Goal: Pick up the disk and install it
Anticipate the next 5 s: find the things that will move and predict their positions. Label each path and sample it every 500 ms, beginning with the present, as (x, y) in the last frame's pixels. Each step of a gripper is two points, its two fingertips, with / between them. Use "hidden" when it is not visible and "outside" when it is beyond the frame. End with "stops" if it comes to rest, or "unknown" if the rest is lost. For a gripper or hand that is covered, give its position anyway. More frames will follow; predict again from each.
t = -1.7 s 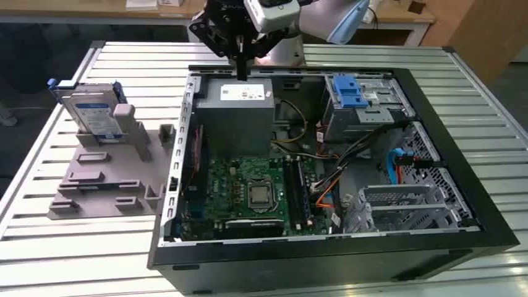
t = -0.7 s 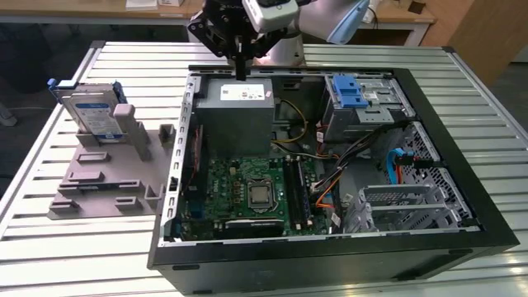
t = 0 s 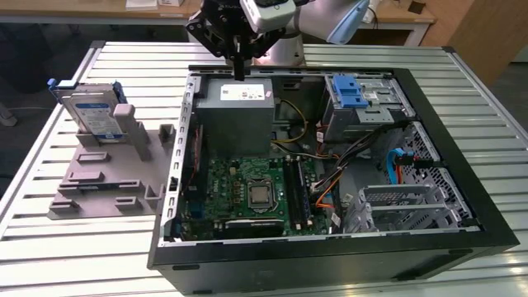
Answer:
gripper: (242, 76)/(241, 76) (241, 76)/(241, 76) (241, 76)/(240, 76) (241, 76)/(240, 76) (240, 76)/(240, 76) (238, 76)/(238, 76) (236, 76)/(235, 76) (233, 76)/(232, 76) stops

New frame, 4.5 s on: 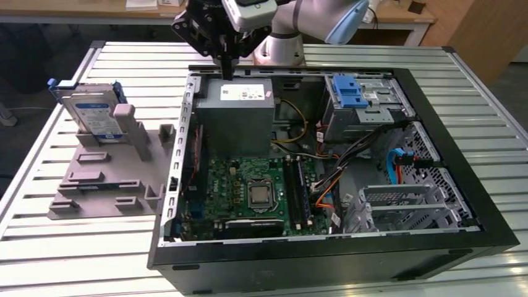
gripper: (231, 76)/(230, 76) (229, 76)/(228, 76) (227, 75)/(226, 75) (225, 75)/(225, 75) (223, 75)/(222, 75) (220, 75)/(220, 75) (219, 74)/(218, 74) (216, 74)/(215, 74) (213, 73)/(212, 73) (210, 73)/(209, 73) (207, 72)/(206, 72)

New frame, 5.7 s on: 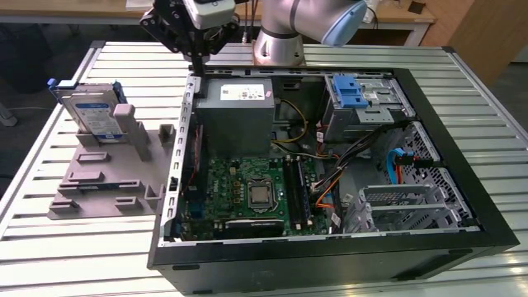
gripper: (203, 73)/(203, 73) (201, 73)/(201, 73) (199, 73)/(198, 73) (197, 73)/(196, 73) (195, 73)/(194, 73) (193, 74)/(192, 74) (190, 74)/(189, 74) (188, 74)/(187, 74) (185, 74)/(184, 74) (182, 74)/(182, 74) (180, 75)/(180, 75)

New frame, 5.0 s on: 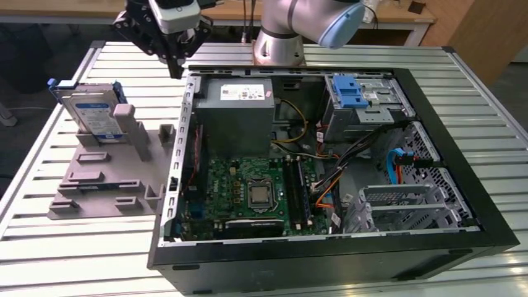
gripper: (180, 75)/(180, 75) (178, 75)/(177, 75) (175, 75)/(175, 75) (172, 74)/(171, 74) (163, 73)/(162, 73) (154, 71)/(154, 71) (146, 70)/(145, 70) (138, 69)/(138, 69) (131, 69)/(130, 69) (124, 68)/(124, 68) (117, 67)/(117, 67)

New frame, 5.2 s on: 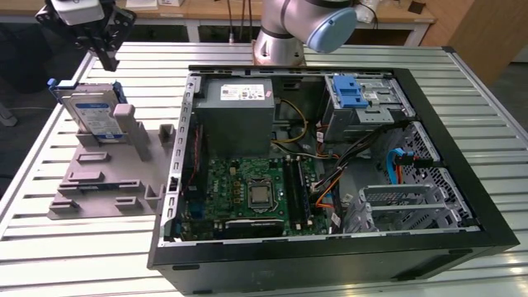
gripper: (115, 67)/(114, 67) (107, 67)/(106, 67) (98, 66)/(98, 66) (91, 67)/(90, 67) (87, 68)/(86, 68) (77, 69)/(76, 69) (68, 69)/(68, 69) stops

